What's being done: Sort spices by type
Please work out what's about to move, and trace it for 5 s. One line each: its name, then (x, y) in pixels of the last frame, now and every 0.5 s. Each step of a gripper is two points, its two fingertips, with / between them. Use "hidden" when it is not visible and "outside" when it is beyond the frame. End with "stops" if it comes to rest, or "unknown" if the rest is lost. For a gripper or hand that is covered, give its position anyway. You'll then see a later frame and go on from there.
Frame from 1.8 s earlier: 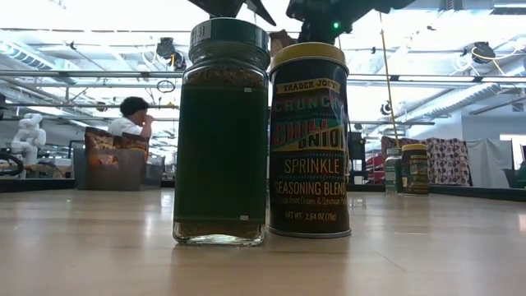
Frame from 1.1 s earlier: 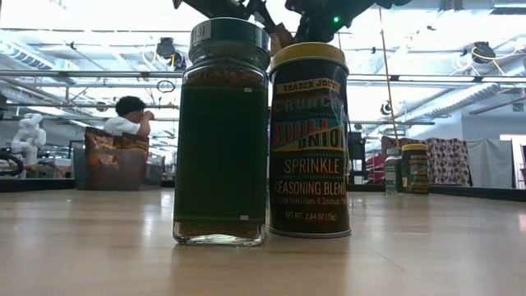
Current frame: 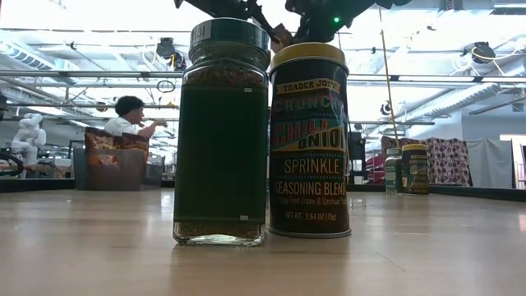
orange taco seasoning packet: (281, 55) (279, 56) hidden (152, 95) (136, 120) (133, 132) (128, 140) (123, 149) (121, 155) stops
robot's left gripper: (279, 38)/(279, 38) (272, 37)/(272, 36) (205, 42)/(205, 42) (147, 84)/(147, 84) (137, 105)/(137, 105) (133, 116)/(133, 116) (133, 124)/(133, 124) (115, 138)/(115, 138) (121, 142)/(122, 142) (120, 139)/(123, 140) (136, 116)/(143, 113)
robot's right gripper: (289, 51)/(290, 49) (289, 48)/(291, 37) (312, 56)/(317, 46) (309, 57)/(315, 49) (309, 58)/(315, 51) (310, 60)/(316, 53) (316, 69)/(321, 62) stops

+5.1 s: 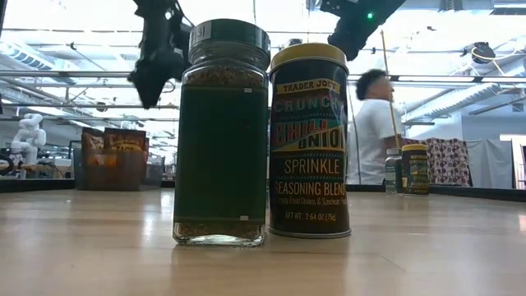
robot's left gripper: (145, 107)/(152, 104) (213, 36)/(215, 23) (229, 18)/(221, 0) (238, 35)/(230, 15) (263, 55)/(269, 32) (264, 76)/(270, 59) (273, 105)/(282, 87) (279, 131)/(293, 122) (278, 140)/(297, 131) (280, 141)/(292, 135) (252, 114)/(260, 106)
robot's right gripper: (317, 68)/(322, 61) (310, 47)/(315, 51) outside/(323, 21) outside/(350, 23) (444, 13)/(413, 42) (417, 19)/(396, 44) (399, 16)/(383, 40) (398, 21)/(383, 43) stops

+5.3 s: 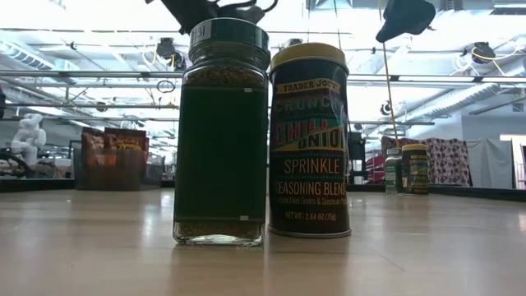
robot's left gripper: (245, 92)/(260, 82) (247, 112)/(260, 105) (245, 136)/(259, 131) (232, 141)/(247, 136) (236, 156)/(250, 152) (249, 154)/(263, 150) (244, 154)/(258, 152) (249, 151)/(262, 148) (249, 151)/(267, 147) (254, 142)/(272, 135) (248, 105)/(264, 99)
robot's right gripper: (390, 16)/(378, 40) (317, 14)/(325, 31) (315, 38)/(325, 48) (316, 53)/(321, 58) (315, 54)/(319, 59) (315, 54)/(320, 60) (315, 54)/(320, 60) (315, 54)/(320, 60) (315, 54)/(320, 61) (319, 58)/(324, 66) (331, 48)/(336, 58)

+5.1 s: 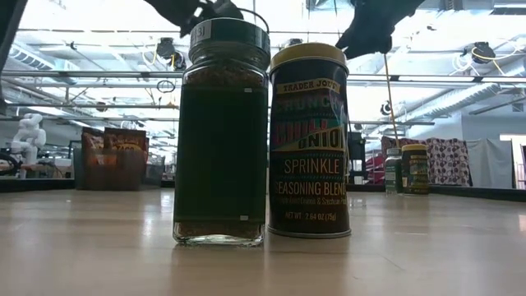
robot's left gripper: (241, 101)/(258, 95) (214, 112)/(227, 105) (231, 151)/(235, 148) (245, 153)/(246, 153) (239, 155)/(239, 155) (236, 149)/(237, 149) (241, 89)/(241, 89) (234, 88)/(239, 84) (229, 94)/(243, 80) stops
robot's right gripper: (336, 49)/(340, 59) (338, 44)/(342, 54) (330, 36)/(335, 45) (331, 38)/(336, 47) (333, 44)/(339, 51) (335, 48)/(342, 56) (345, 86)/(356, 90) (349, 111)/(361, 115) (365, 124)/(378, 126) (378, 153)/(394, 153) (385, 155)/(403, 155)

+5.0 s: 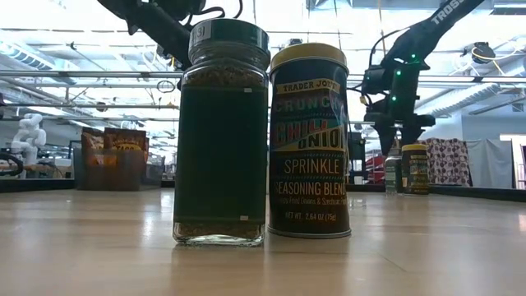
glass spice jar with green label: (396, 171) (393, 169) (390, 166) (387, 164) (384, 171) (384, 171) (384, 171) (384, 171) (384, 171) (374, 159) hidden
robot's right gripper: (385, 155)/(403, 155) (389, 155)/(405, 155) (396, 156)/(405, 156) (390, 146)/(397, 147) (387, 144)/(391, 144) (375, 127)/(381, 129) (371, 144)/(386, 146) (373, 153)/(387, 155) (378, 155)/(390, 156) (375, 148)/(383, 149) (332, 81)/(339, 85)

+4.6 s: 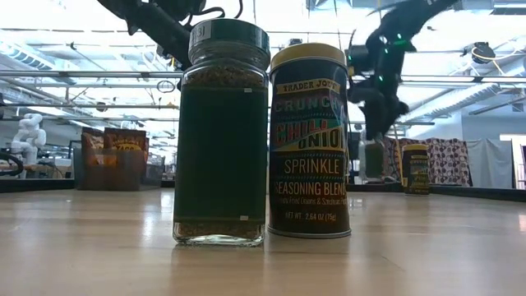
robot's left gripper: (228, 96)/(241, 82) (224, 92)/(237, 77) (206, 77)/(219, 61) (206, 78)/(219, 61) (206, 78)/(219, 62) (206, 78)/(219, 61) (206, 78)/(219, 61) (206, 78)/(219, 61) (211, 73)/(221, 53) (225, 27)/outside (243, 31)/outside
robot's right gripper: (369, 139)/(377, 141) (322, 77)/(329, 82) (277, 92)/(282, 96) (272, 121)/(273, 123) (272, 135)/(271, 135) (277, 144)/(275, 143) (278, 144)/(276, 144) (282, 145)/(279, 144) (295, 125)/(293, 125) (323, 52)/(321, 66) outside

